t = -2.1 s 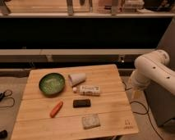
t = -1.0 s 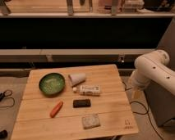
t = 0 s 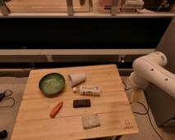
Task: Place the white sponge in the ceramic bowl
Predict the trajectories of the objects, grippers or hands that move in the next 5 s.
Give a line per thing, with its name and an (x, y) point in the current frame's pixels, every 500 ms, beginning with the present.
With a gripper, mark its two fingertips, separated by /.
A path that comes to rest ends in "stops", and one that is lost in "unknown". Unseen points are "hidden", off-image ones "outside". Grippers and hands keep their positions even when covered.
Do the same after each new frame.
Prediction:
robot's right gripper: (133, 103)/(127, 84) (125, 108)/(119, 88) (116, 115)/(109, 95) (110, 123)/(102, 103) (106, 127)/(98, 108) (104, 131)/(96, 112) (103, 131)/(95, 112) (103, 132)/(95, 113) (102, 131)/(96, 115) stops

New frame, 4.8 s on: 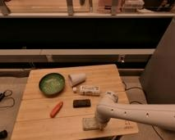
white sponge: (91, 124) (91, 124) (91, 122) (89, 118) (88, 117) (86, 115) (83, 113) (81, 112) (78, 109) (72, 104) (69, 100)
robot's right gripper: (102, 130)/(96, 116) (100, 126)/(97, 119) (98, 120)/(97, 119) (96, 117)/(96, 116) (95, 116)/(94, 114) (93, 114)/(92, 113) (90, 112)/(90, 111) (88, 110)/(88, 109) (84, 107)/(83, 106) (79, 102)/(79, 101) (77, 98)/(76, 97)

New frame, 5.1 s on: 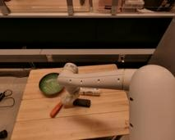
white sponge: (68, 99) (66, 95) (65, 93) (63, 91) (62, 89) (61, 88) (59, 87) (58, 87) (56, 86) (55, 86) (54, 86)
robot's right gripper: (76, 97)/(75, 96) (73, 93)/(72, 92) (72, 91)/(71, 90) (71, 89)/(70, 88) (69, 87)/(68, 86) (67, 86)/(67, 85) (66, 85)/(66, 84) (65, 85)/(65, 84) (64, 85)/(63, 84) (63, 85)/(61, 83) (64, 87)/(59, 81)

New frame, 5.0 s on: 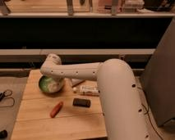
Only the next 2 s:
robot's right gripper: (64, 87)/(59, 81) (63, 86)/(58, 81) (63, 87)/(57, 80) (64, 87)/(55, 79) (63, 87)/(54, 79)

